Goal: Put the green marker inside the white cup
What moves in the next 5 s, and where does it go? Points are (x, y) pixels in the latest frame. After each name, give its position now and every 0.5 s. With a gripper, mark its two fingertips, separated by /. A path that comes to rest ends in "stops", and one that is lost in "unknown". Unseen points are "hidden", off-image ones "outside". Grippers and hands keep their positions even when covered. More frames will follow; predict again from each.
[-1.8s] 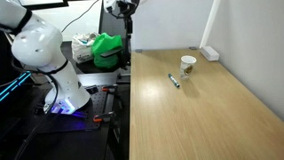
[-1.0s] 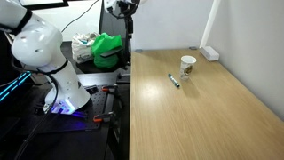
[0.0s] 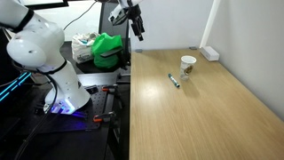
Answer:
gripper: (142, 40)/(144, 32) (146, 44)/(150, 36) (148, 49)/(156, 41) (150, 53)/(161, 45) (156, 57)/(168, 49) (157, 58)/(169, 51) (155, 62)/(167, 55) (155, 65)/(167, 58) (156, 69)/(168, 63) (161, 71)/(172, 65) (166, 76)/(177, 70)

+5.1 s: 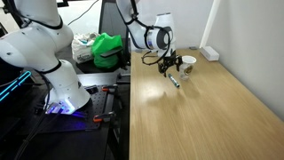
green marker: (173, 80) (173, 80) (173, 80) (173, 80) (173, 80) (173, 81) (174, 80) (175, 76) (176, 73) (175, 70) (175, 65)
gripper: (166, 76)/(178, 71) (166, 79)/(177, 74) (165, 82)/(177, 77) (168, 84)/(179, 80) (169, 83)/(180, 80) (173, 83)/(177, 82) (174, 82)/(176, 82) (175, 78)/(177, 77) (176, 74)/(179, 73) (175, 71)/(177, 70) (173, 66)/(176, 65)

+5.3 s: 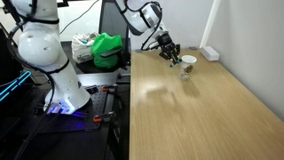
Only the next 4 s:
green marker: (176, 63) (179, 59) (182, 54) (187, 51) (191, 51) (193, 52) (187, 68) stops
gripper: (175, 64)/(178, 63) (179, 59)/(182, 58) (182, 54)/(184, 52) (187, 50)/(189, 49) (192, 51)/(193, 49) (194, 51)/(195, 50) (193, 55)/(196, 52) (190, 54)/(197, 47) (191, 48)/(198, 40)

